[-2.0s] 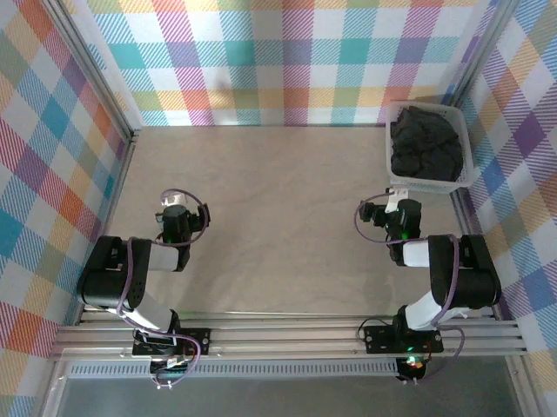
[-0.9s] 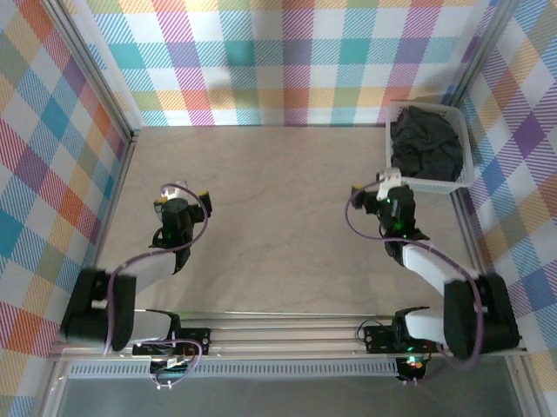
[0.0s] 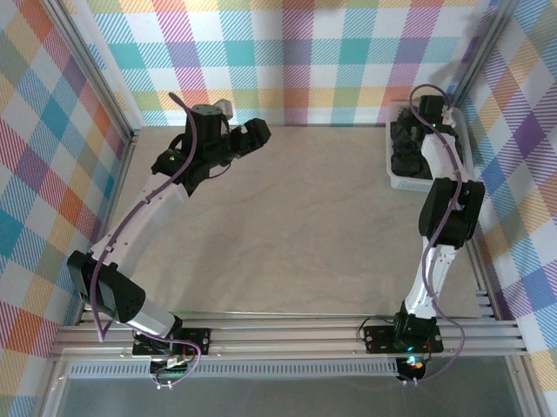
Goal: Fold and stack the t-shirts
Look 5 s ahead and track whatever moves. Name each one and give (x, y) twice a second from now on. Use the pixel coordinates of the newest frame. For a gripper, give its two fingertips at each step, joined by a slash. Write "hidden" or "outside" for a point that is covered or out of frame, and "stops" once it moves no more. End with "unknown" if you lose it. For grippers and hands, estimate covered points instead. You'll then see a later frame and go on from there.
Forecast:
dark grey t-shirt: (425, 145) (423, 143) (414, 125) (374, 91) (276, 199) (272, 206) (272, 206) (272, 206) (272, 204) (277, 196) (268, 170)
robot's left gripper: (241, 142)/(264, 130) (232, 151)/(253, 141) (236, 156)/(253, 147) (226, 161)/(245, 152) (203, 173)/(225, 162) (224, 203)/(245, 194) (254, 220)/(276, 220) (253, 207)/(259, 209) (248, 198)/(258, 200) (245, 178)/(245, 178) (216, 123)/(216, 123)
robot's right gripper: (411, 125)/(425, 146) (417, 139)/(417, 139) (411, 87)/(412, 87) (390, 12)/(391, 12) (284, 141)/(306, 150) (319, 192)/(335, 202) (321, 209)/(334, 217) (327, 212)/(327, 213) (328, 202)/(328, 202) (332, 190)/(332, 190) (342, 130)/(342, 130)

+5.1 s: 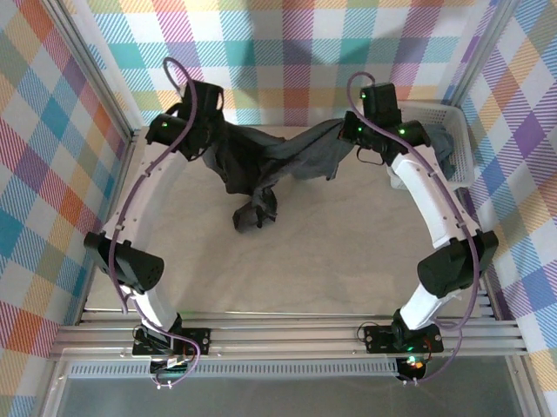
dark grey t-shirt: (265, 162) (262, 157) (259, 152) (253, 168) (246, 207) (246, 207) (246, 208) (246, 198) (244, 197) (244, 195) (255, 181)
robot's left gripper: (207, 126)/(207, 126) (173, 87)/(174, 87) (163, 87)/(164, 87) (150, 66)/(150, 66) (210, 179)/(231, 175) (219, 279)/(247, 275) (230, 269)/(230, 269) (199, 240)/(200, 240) (199, 242)/(199, 241) (199, 237)/(199, 237) (187, 175)/(187, 175)
robot's right gripper: (348, 127)/(348, 127) (375, 99)/(375, 99) (375, 114)/(375, 114) (377, 117)/(377, 117) (353, 182)/(366, 186) (345, 202)/(358, 208) (347, 204)/(360, 212) (345, 193)/(353, 204) (348, 200)/(351, 213) (344, 203)/(345, 209) (351, 146)/(351, 146)

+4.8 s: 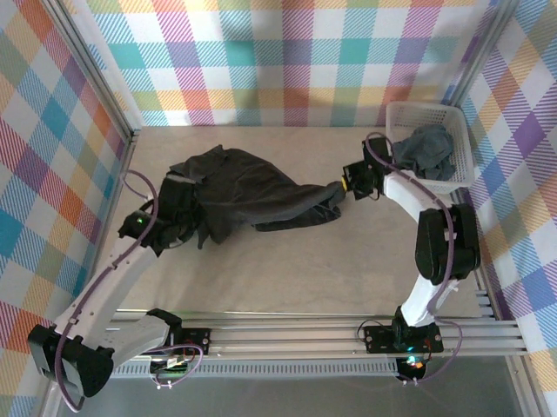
dark grey t-shirt: (245, 193) (270, 162) (237, 168) (253, 185) (265, 198) (265, 198) (265, 198) (265, 197) (264, 196) stops
robot's left gripper: (196, 213)/(197, 212) (167, 137)/(167, 137) (103, 94)/(103, 94) (178, 76)/(186, 65) (190, 193)/(201, 184) (193, 255)/(203, 246) (196, 247)/(204, 239) (202, 238)/(210, 231) stops
robot's right gripper: (344, 182)/(345, 182) (369, 115)/(369, 115) (411, 103)/(411, 103) (357, 78)/(370, 85) (351, 164)/(364, 172) (354, 236)/(366, 245) (357, 241)/(362, 244) (362, 231)/(363, 231) (364, 218)/(364, 218) (362, 203)/(363, 203) (358, 199)/(361, 201)

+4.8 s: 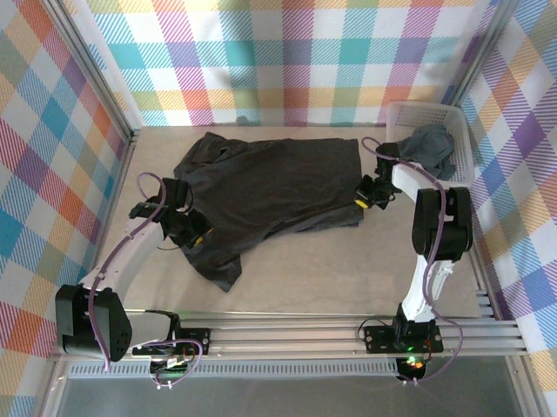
dark grey t-shirt: (262, 194) (262, 194) (262, 194) (262, 194) (268, 199) (271, 204) stops
robot's left gripper: (200, 237)/(208, 230) (200, 237)/(208, 229) (202, 234)/(210, 227) (202, 234)/(210, 227) (202, 234)/(210, 227) (203, 235)/(211, 228) (203, 236)/(211, 229) (221, 229)/(229, 220) (231, 230)/(238, 223) (231, 229)/(239, 223) (238, 228)/(245, 222)
robot's right gripper: (360, 202)/(361, 202) (364, 205)/(371, 211) (358, 209)/(363, 213) (364, 208)/(364, 208) (362, 250)/(362, 250) (362, 250)/(363, 251) (365, 265)/(371, 269) (362, 233)/(374, 241) (360, 242)/(366, 246) (365, 243)/(372, 248) (364, 258)/(370, 263)

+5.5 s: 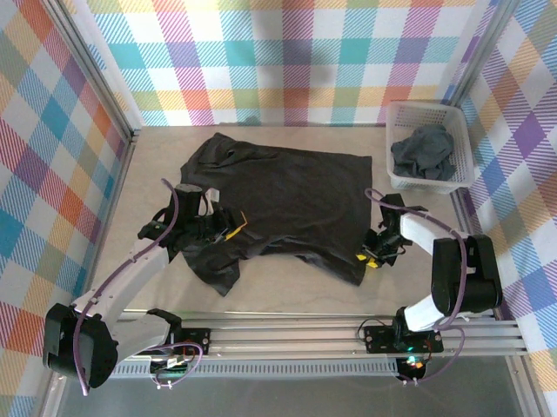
robot's left gripper: (240, 227)/(246, 222) (240, 227)/(246, 222) (240, 227)/(246, 222) (240, 227)/(246, 222) (240, 227)/(246, 222) (240, 227)/(246, 222) (239, 229)/(245, 223) (239, 226)/(245, 221) (235, 229)/(241, 223) (234, 228)/(240, 223) (227, 234)/(236, 227)
robot's right gripper: (361, 258)/(367, 262) (359, 261)/(369, 267) (357, 267)/(367, 273) (361, 269)/(362, 270) (366, 259)/(366, 260) (365, 251)/(366, 251) (363, 256)/(367, 258) (363, 242)/(373, 249) (360, 265)/(366, 278) (354, 261)/(357, 273) (360, 262)/(360, 263)

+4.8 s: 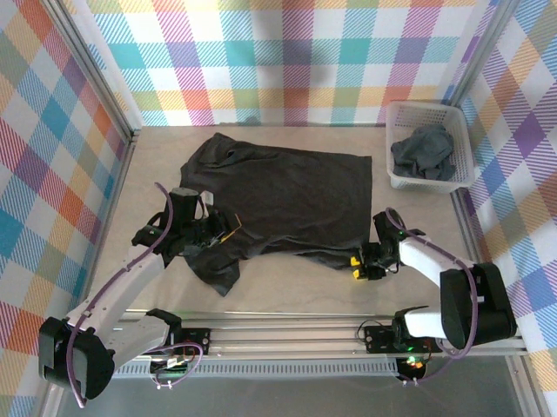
dark grey t-shirt: (272, 204) (272, 203) (274, 201) (274, 201) (274, 201) (274, 201) (276, 199) (278, 197) stops
robot's left gripper: (233, 230)/(240, 224) (206, 247)/(216, 238) (202, 273)/(209, 265) (205, 271)/(209, 267) (216, 272)/(224, 264) (227, 288)/(234, 280) (235, 266)/(235, 266) (258, 231)/(258, 231) (232, 233)/(247, 222) (206, 242)/(214, 226) (210, 239)/(215, 227)
robot's right gripper: (353, 266)/(354, 272) (382, 231)/(382, 232) stops

